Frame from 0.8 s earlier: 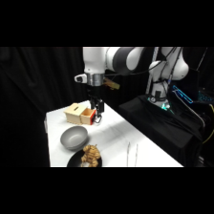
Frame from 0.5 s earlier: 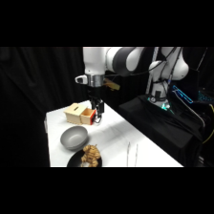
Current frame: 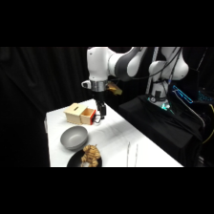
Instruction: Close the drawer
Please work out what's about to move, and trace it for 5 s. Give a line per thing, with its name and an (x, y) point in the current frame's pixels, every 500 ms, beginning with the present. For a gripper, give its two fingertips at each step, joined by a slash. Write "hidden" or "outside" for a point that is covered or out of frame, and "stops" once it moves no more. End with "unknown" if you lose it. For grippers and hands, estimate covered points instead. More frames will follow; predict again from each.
wooden drawer with red front and black handle: (86, 116) (86, 116) (86, 116) (86, 116) (86, 116) (86, 116) (85, 116) (84, 116) (81, 115) (78, 114) (76, 114)
gripper: (99, 110)/(102, 119) (103, 111)/(104, 119) (104, 111)/(102, 117) (101, 112)/(97, 118) (99, 114)/(96, 120) (98, 115)/(94, 122) (96, 116)/(92, 123) (94, 116)/(90, 123) (90, 114)/(86, 121) (86, 112)/(81, 118) (84, 114)/(79, 120)

